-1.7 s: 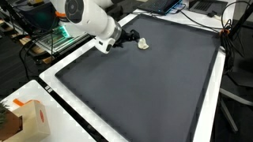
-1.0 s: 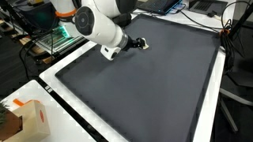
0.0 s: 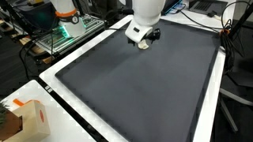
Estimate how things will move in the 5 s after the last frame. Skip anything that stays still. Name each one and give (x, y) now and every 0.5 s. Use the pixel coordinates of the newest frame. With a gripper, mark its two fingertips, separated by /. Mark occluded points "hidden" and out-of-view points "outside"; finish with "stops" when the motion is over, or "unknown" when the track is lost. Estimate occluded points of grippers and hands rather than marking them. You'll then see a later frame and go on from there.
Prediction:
gripper: (134, 45)/(150, 43) (138, 42)/(152, 41) (144, 42)/(154, 41) (149, 40)/(155, 40) (151, 38)/(155, 41) (150, 34)/(152, 40) (148, 31)/(150, 38) (147, 30)/(150, 37) (146, 27)/(149, 32) (146, 23)/(153, 25) (147, 15)/(156, 13)

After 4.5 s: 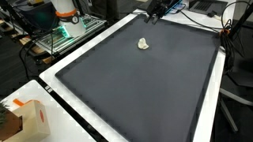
gripper: (146, 23)/(153, 24) (147, 15)/(156, 12) (144, 9)/(154, 5) (149, 14)/(154, 9) (150, 29)/(149, 20) (145, 40)/(141, 31) (146, 46)/(141, 36) (145, 47)/(142, 41) (144, 45)/(143, 44) stops

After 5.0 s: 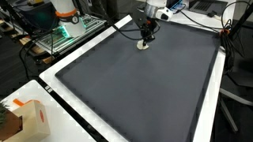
gripper: (144, 46)/(143, 44) (146, 48)/(142, 41) (148, 47)/(142, 38) (150, 38)/(147, 30) (145, 31)/(148, 22) (136, 37)/(145, 26) (130, 42)/(143, 32) (128, 47)/(142, 40) (127, 50)/(141, 45) (128, 50)/(141, 46) (131, 49)/(145, 44)

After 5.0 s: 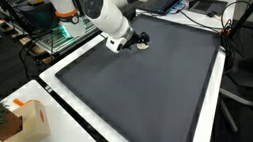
gripper: (131, 49)/(145, 44) (134, 47)/(149, 44) (136, 41)/(152, 40) (140, 37)/(154, 37) (145, 35)/(154, 37) (147, 33)/(153, 37) (147, 33)/(151, 39) (147, 33)/(150, 40) (147, 33)/(150, 40) (147, 33)/(150, 40) (150, 31)/(152, 39)

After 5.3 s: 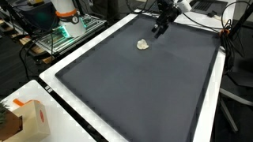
gripper: (153, 32)/(156, 38) (152, 29)/(158, 31) (151, 23)/(161, 22) (153, 19)/(164, 17) (151, 18)/(163, 16) (149, 23)/(163, 22) (143, 37)/(157, 36) (138, 42)/(152, 42) (137, 42)/(149, 43) (141, 44)/(144, 44) (142, 44)/(143, 44)

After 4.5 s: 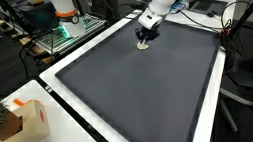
gripper: (141, 44)/(144, 44) (142, 44)/(143, 44) (141, 44)/(144, 44) (138, 42)/(148, 43) (137, 41)/(151, 41) (138, 41)/(153, 36) (133, 46)/(147, 38) (131, 50)/(143, 41) (130, 50)/(142, 43) (129, 50)/(141, 44) (130, 49)/(143, 45)

